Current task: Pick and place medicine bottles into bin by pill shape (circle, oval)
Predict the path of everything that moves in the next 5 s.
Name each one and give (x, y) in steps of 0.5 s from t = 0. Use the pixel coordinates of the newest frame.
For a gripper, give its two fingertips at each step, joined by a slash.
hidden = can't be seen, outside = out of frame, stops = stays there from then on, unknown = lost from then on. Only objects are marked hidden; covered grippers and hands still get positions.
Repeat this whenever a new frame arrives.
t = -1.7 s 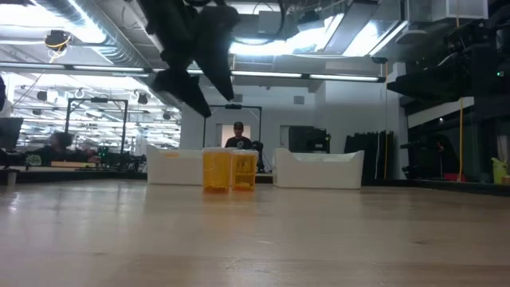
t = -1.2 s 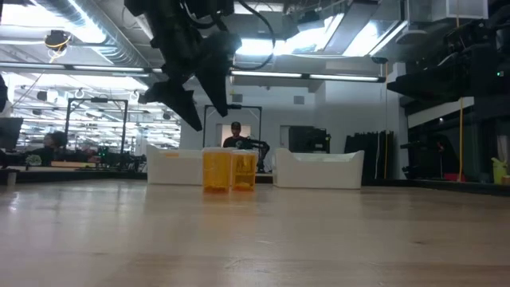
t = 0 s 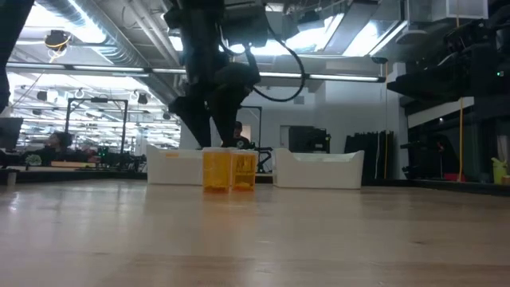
orange pill bottle with white cap: (217, 170) (219, 170) (215, 169) (208, 147) (204, 128) (202, 141) (205, 159) (207, 164) stops
robot's left gripper: (209, 150)/(227, 145) (211, 157)/(229, 154) (212, 159)/(228, 158) (200, 143)/(215, 138) (201, 109)/(214, 106) (198, 135)/(211, 135) (202, 150)/(214, 150) (201, 150)/(215, 150) (198, 148)/(213, 150) (229, 122)/(242, 117) (248, 110)/(248, 105)

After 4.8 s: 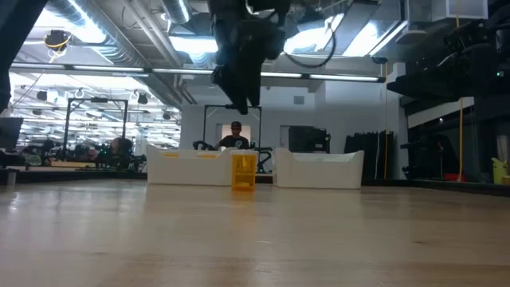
orange pill bottle with white cap: (244, 171) (244, 171) (244, 171) (244, 171) (244, 171) (244, 171) (232, 146) (221, 121) (204, 119) (187, 145) (185, 156)
robot's left gripper: (243, 114)/(253, 107) (248, 115)/(248, 108) (248, 121)/(246, 118) (246, 122)/(243, 119) (241, 146)/(237, 145) (240, 159)/(237, 161) (247, 158)/(245, 159) (237, 134)/(237, 133) (195, 110)/(198, 108) (188, 136)/(192, 136) (187, 147)/(191, 148)

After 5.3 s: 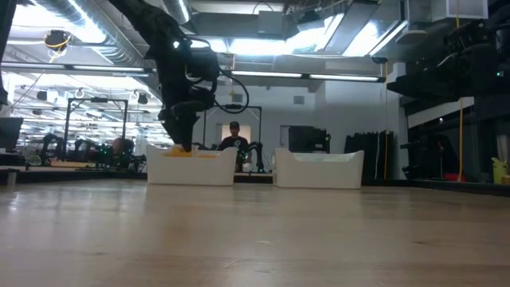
robot's left gripper: (182, 151)/(187, 152) (187, 148)/(194, 149) (200, 96)/(211, 92) (179, 73)/(180, 59) (167, 86)/(167, 74) (150, 90)/(143, 73) (146, 100)/(144, 87) stops

